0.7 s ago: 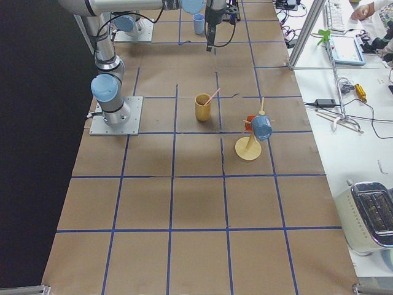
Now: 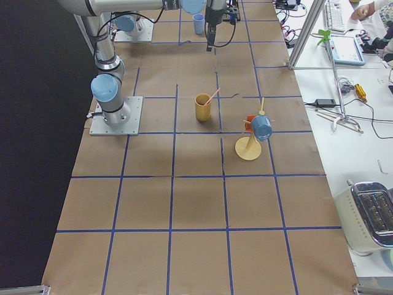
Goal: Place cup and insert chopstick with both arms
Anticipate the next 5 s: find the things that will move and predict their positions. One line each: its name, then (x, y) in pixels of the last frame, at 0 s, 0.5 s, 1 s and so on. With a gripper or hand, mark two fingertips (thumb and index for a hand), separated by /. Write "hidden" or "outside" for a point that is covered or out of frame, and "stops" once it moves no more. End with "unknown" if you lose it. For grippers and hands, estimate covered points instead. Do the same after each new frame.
light blue cup: (198, 24) (198, 24) (198, 24) (198, 24) hidden hidden (208, 28) (218, 47) hidden hidden (218, 59)
pink chopstick: (209, 100) (209, 100) (209, 100) (209, 100) (209, 100) (208, 100) (207, 102) (206, 103) (207, 102) (208, 101) (211, 81)
right gripper: (209, 51)/(209, 48) (209, 51)/(210, 48) (209, 51)/(210, 48) (211, 56)/(211, 53) (216, 73)/(216, 69) (219, 89)/(219, 85) (217, 102)/(217, 98) (216, 103)/(216, 100) (219, 99)/(219, 96) (221, 93)/(221, 91) (227, 73)/(227, 71)
left gripper: outside outside outside (200, 24)/(200, 20) outside outside (209, 26)/(209, 24) (220, 43)/(220, 41) outside outside outside
human hand: (355, 14)/(351, 18) (355, 14)/(351, 18) (355, 14)/(351, 18) (355, 14)/(351, 18) (355, 14)/(351, 18) (355, 14)/(351, 18) (355, 14)/(351, 18) (355, 13)/(351, 18) (355, 13)/(351, 17) (354, 11)/(351, 16) (352, 6)/(349, 10)

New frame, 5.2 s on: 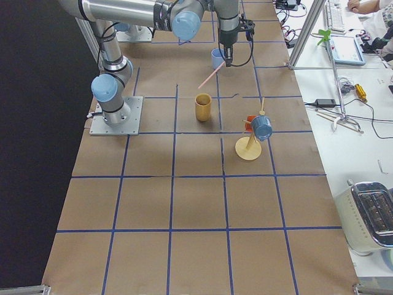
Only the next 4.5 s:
pink chopstick: (212, 74) (215, 57) (219, 43) (223, 42) (227, 41) (228, 42) (226, 46) (225, 51) stops
right gripper: (228, 66)/(228, 65) (232, 48)/(232, 46) (236, 35)/(236, 33) (239, 34)/(239, 32) (243, 32)/(243, 31) (242, 33)/(242, 30) (238, 34)/(238, 31) (234, 35)/(234, 32) (219, 45)/(220, 42) (214, 52)/(214, 49)
human hand: (351, 4)/(348, 7) (359, 14)/(356, 18) (365, 23)/(363, 26) (367, 28)/(365, 31) (369, 33)/(367, 36) outside outside outside outside (370, 20)/(367, 23)

